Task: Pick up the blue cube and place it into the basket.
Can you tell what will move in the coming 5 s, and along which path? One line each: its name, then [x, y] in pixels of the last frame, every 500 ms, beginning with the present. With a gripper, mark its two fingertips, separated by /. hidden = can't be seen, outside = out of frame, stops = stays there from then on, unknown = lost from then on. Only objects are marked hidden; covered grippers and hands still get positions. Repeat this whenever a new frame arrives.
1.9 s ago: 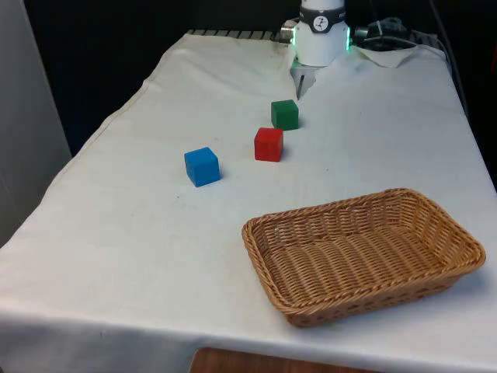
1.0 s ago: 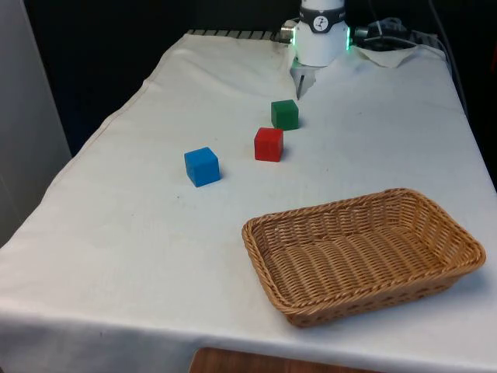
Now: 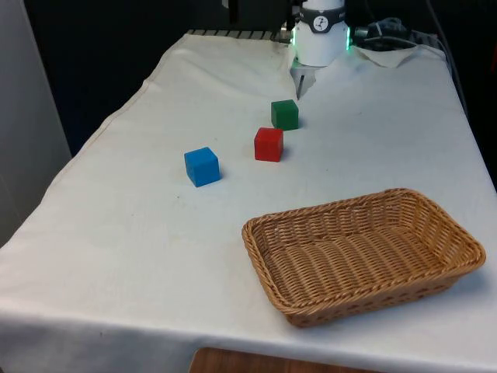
black two-finger gripper: [234, 22]/[290, 30] [222, 41]/[275, 51] [214, 52]/[264, 63] [207, 60]/[255, 74] [205, 66]/[248, 82] [202, 78]/[242, 95] [202, 91]/[238, 110] [203, 103]/[235, 124] [200, 109]/[230, 127] [199, 118]/[227, 136] [192, 129]/[218, 148]

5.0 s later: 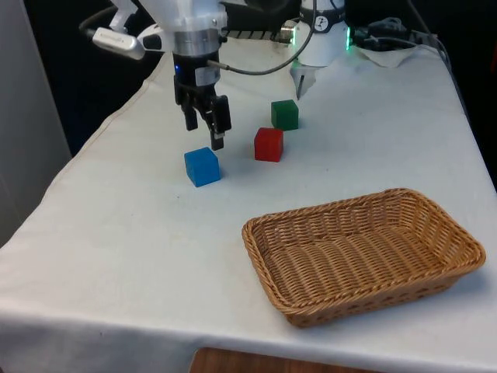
blue cube: [202, 167] [202, 167] [201, 167] [200, 166] [199, 165] [198, 145] [197, 121] [199, 96] [200, 73] [203, 66] [211, 62]
black two-finger gripper: [192, 129]/[218, 148] [190, 142]/[215, 162] [189, 150]/[212, 169] [190, 155]/[210, 172] [192, 160]/[208, 174] [191, 142]/[207, 156] [190, 118]/[207, 133] [190, 95]/[210, 108] [191, 73]/[213, 85] [193, 67]/[216, 80] [199, 65]/[226, 77]

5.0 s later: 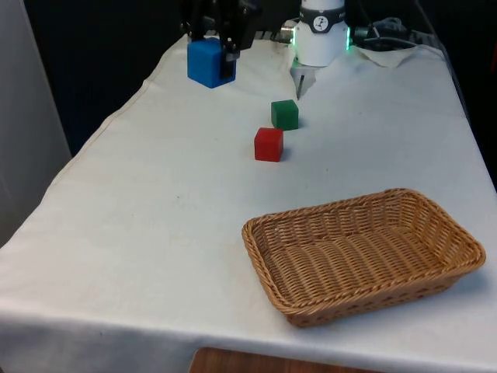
blue cube: [211, 62] [227, 69] [244, 78] [275, 86] [305, 92] [337, 112] [366, 156] [380, 179] [367, 200] [368, 234] [367, 253]
black two-finger gripper: [200, 64]/[227, 77] [214, 72]/[244, 84] [229, 80]/[263, 92] [257, 89]/[296, 100] [284, 96]/[327, 106] [313, 116]/[359, 126] [341, 161]/[387, 169] [356, 184]/[402, 191] [344, 209]/[389, 212] [346, 239]/[391, 244] [341, 250]/[391, 258]

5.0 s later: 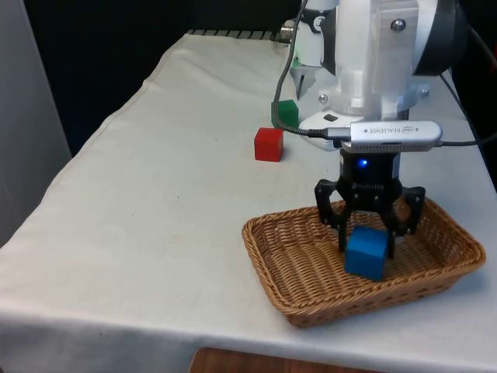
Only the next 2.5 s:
black two-finger gripper: [342, 250]/[391, 258] [332, 245]/[401, 254] [338, 215]/[411, 224] [343, 183]/[420, 190] [345, 151]/[423, 154] [347, 127]/[425, 128]

